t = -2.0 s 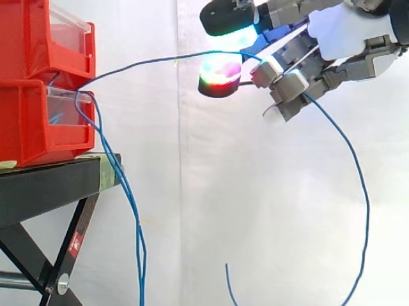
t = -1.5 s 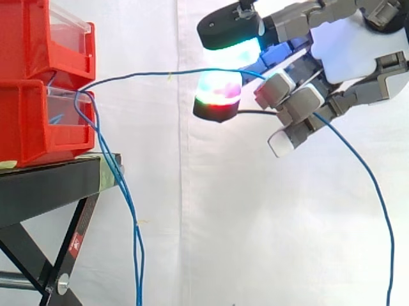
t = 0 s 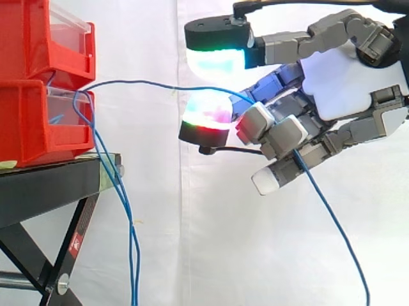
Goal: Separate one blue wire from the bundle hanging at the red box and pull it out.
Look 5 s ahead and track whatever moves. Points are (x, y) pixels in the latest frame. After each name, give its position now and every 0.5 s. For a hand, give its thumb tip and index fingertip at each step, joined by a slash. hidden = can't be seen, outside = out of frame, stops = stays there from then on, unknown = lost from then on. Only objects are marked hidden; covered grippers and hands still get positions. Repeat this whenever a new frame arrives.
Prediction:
blue wire: (263, 113) (263, 112) (264, 113) (266, 116) (268, 113) (273, 103) (280, 91) (280, 87) (278, 90) stops
five-fingered robot hand: (212, 69)/(210, 99) (214, 78)/(211, 101) (217, 86)/(214, 104) (220, 84)/(220, 109) (225, 83)/(225, 107) (231, 76)/(230, 95) (235, 60)/(234, 79) (239, 59)/(239, 76) (238, 57)/(237, 75) (237, 53)/(235, 72) (238, 53)/(235, 72)

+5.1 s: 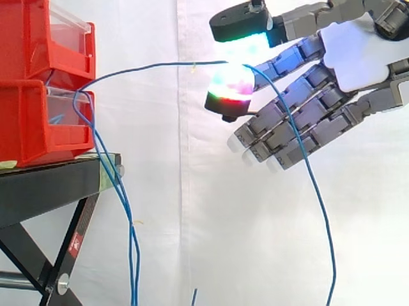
blue wire: (277, 91) (278, 91) (278, 90) (279, 91) (278, 90) (279, 91) (279, 90) (279, 90) (281, 92) (295, 96) (291, 88)
five-fingered robot hand: (238, 53)/(235, 72) (238, 53)/(235, 72) (237, 53)/(235, 71) (237, 52)/(235, 71) (237, 52)/(235, 71) (237, 52)/(235, 71) (239, 52)/(236, 71) (240, 52)/(235, 71) (248, 61)/(243, 79) (279, 79)/(275, 97) (321, 84)/(314, 103)

